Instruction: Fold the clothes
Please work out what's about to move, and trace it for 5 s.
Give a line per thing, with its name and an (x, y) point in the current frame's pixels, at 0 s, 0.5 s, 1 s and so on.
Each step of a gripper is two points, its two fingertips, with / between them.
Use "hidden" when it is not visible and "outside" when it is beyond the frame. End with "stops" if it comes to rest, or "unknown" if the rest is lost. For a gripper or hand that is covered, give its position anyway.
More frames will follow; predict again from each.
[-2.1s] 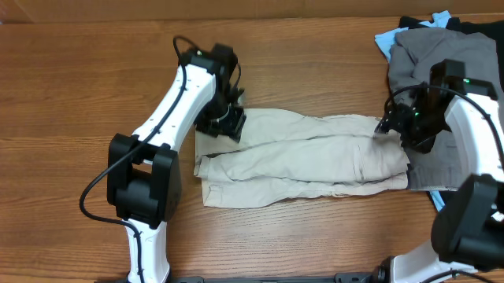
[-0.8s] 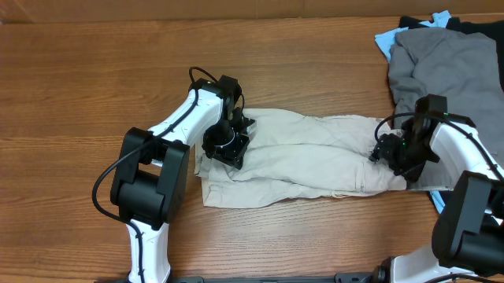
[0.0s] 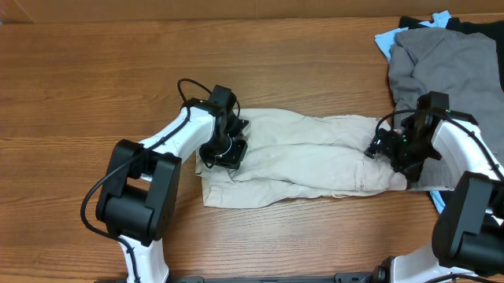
beige shorts: (296, 158) (277, 150) (233, 137) (233, 137) (232, 137) (243, 135) (279, 129) (290, 127) (295, 126) (299, 126) (301, 126)
robot's left gripper: (237, 167)/(237, 167) (214, 150)/(214, 150) (174, 138)/(174, 138) (165, 83)/(179, 83) (164, 64)/(181, 65) (164, 65)/(181, 66) (164, 65)/(181, 66) (176, 66)/(193, 68) (178, 66)/(192, 68) (207, 82)/(213, 84) (229, 115)/(229, 115)
robot's right gripper: (366, 153)/(393, 172) (365, 149)/(393, 169) (349, 146)/(376, 164) (327, 142)/(353, 157) (312, 158)/(331, 165) (333, 167)/(335, 167) (372, 134)/(373, 135) (286, 94)/(288, 94) (322, 105)/(323, 106) (374, 115)/(375, 116) (375, 114)/(376, 115)

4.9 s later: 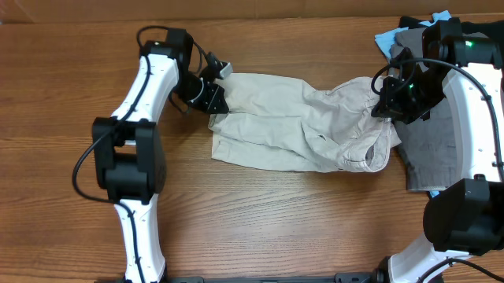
beige shorts: (301, 126) (301, 125) (272, 107) (266, 107) (261, 108) (256, 108) (256, 108) (257, 108) (258, 108) (244, 98) (201, 73)
robot's left gripper: (227, 110)/(228, 110) (229, 123)/(229, 123) (230, 123)/(230, 123) (231, 123)/(231, 123) (197, 112)/(210, 109) (153, 57)/(172, 54) (185, 61)/(205, 60) (202, 108)/(234, 105) (207, 115)/(238, 113) (230, 112)/(232, 112) (183, 89)/(184, 87)
robot's right gripper: (375, 115)/(376, 115) (372, 112)/(373, 113) (291, 78)/(293, 78) (250, 96)/(252, 96) (239, 97)/(250, 98) (213, 114)/(235, 112) (263, 67)/(297, 73) (339, 50)/(371, 67) (340, 51)/(373, 67) (341, 57)/(374, 73) (343, 59)/(377, 74)

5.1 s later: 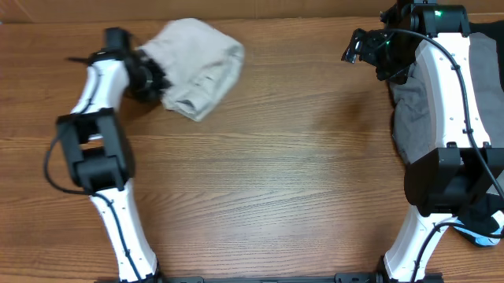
beige shorts: (192, 68) (118, 53) (109, 53) stops
robot's left gripper: (165, 88)/(166, 87) (106, 83)/(107, 81) (98, 89)/(113, 61) (85, 73)/(113, 55) (83, 17)/(122, 22) (106, 46)/(139, 48) (110, 50)/(143, 50) (87, 5)/(127, 6) outside (87, 27)/(128, 27) (90, 33)/(130, 33)
robot's right gripper: (344, 59)/(377, 74) (344, 58)/(378, 74) (344, 54)/(378, 69) (344, 54)/(378, 69) (344, 54)/(378, 69) (344, 57)/(378, 72) (344, 56)/(378, 72) (352, 48)/(389, 61) (396, 38)/(447, 51) (394, 43)/(445, 56) (392, 25)/(445, 33)

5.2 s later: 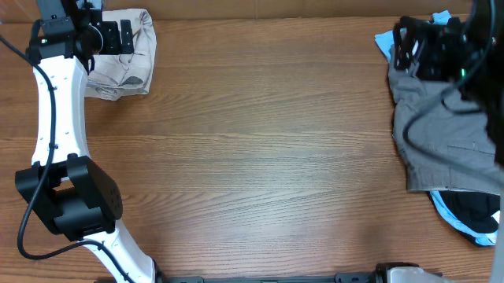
robot's left gripper: (90, 33)/(130, 33) (90, 33)/(130, 33) (90, 33)/(131, 33) (90, 33)/(130, 33) (90, 33)/(131, 33) (90, 33)/(131, 33) (90, 33)/(130, 33) (107, 4)/(154, 11) (197, 9)/(244, 34) (168, 74)/(213, 94) (145, 139)/(190, 150)
robot's right gripper: (396, 33)/(451, 37) (383, 103)/(434, 100) (368, 145)/(413, 139) (363, 156)/(406, 151) (361, 160)/(401, 158) stops

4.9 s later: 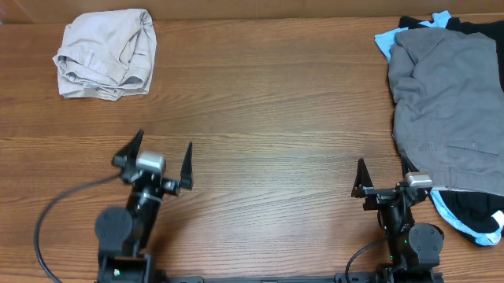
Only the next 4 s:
robot's left gripper: (144, 133)/(190, 144) (144, 157)/(187, 165) (147, 163)/(189, 170) stops

